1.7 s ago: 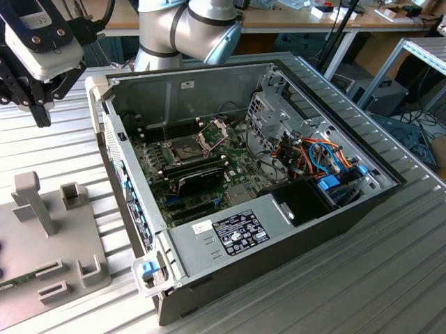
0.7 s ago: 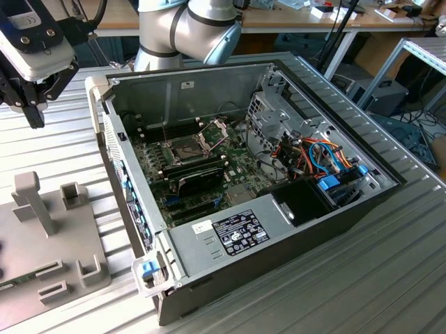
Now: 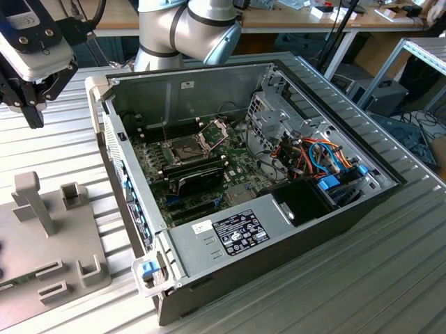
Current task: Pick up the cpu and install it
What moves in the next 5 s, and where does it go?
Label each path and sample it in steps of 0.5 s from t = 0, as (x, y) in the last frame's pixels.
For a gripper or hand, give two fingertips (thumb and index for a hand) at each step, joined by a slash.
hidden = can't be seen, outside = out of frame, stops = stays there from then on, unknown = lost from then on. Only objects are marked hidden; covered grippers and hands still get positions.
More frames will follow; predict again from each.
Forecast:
gloved hand on the left: outside outside outside outside (420, 47)/(412, 56) (420, 47)/(412, 56) (421, 47)/(412, 56) (424, 49)/(416, 58) (428, 51)/(420, 60) stops
gloved hand on the right: outside outside outside outside (422, 38)/(438, 46) (424, 38)/(438, 46) (427, 38)/(438, 46) (430, 38)/(439, 46) (431, 39)/(440, 45) (426, 37)/(439, 42) (423, 50)/(436, 55)
gripper: (40, 125)/(39, 125) (38, 125)/(38, 125) (35, 126)/(35, 126) (23, 128)/(22, 128) outside outside outside outside outside outside outside

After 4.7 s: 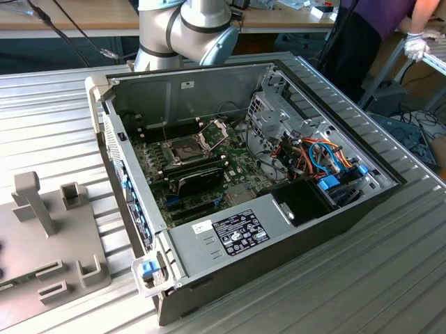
gloved hand on the right: (424, 36)/(439, 41) (423, 59)/(434, 64) (423, 82)/(429, 87) (423, 105)/(424, 109) (422, 127)/(419, 132) (426, 125)/(424, 130) (439, 109)/(441, 116) (441, 104)/(444, 111) (440, 105)/(443, 113) (435, 115)/(436, 123) (426, 121)/(425, 127)

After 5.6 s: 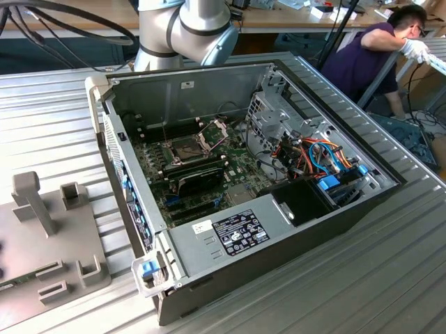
gloved hand on the right: (409, 121)/(405, 125) outside outside outside outside outside outside (425, 67)/(430, 73) (402, 67)/(409, 74) (383, 66)/(392, 74) outside

